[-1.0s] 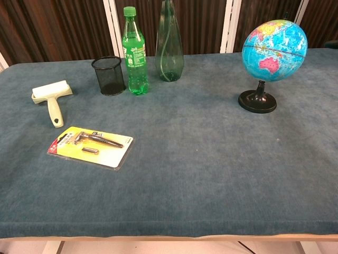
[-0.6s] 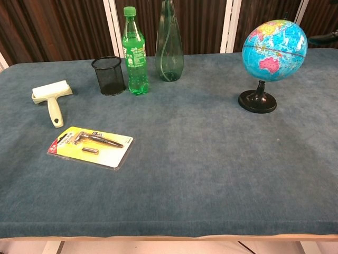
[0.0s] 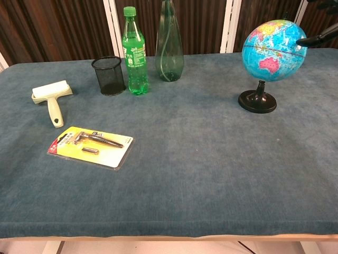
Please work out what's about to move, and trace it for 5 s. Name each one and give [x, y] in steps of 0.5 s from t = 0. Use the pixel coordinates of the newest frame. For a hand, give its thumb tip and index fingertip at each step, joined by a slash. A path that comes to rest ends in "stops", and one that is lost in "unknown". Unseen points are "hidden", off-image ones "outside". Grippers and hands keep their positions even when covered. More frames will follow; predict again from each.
black robot hand: [297, 42]/[308, 0] [304, 44]/[311, 1] [308, 46]/[317, 5] [327, 43]/[335, 5] [321, 45]/[336, 2] [304, 49]/[308, 2] [299, 51]/[301, 8] [302, 52]/[305, 11] [299, 50]/[298, 10] [304, 50]/[299, 11] outside

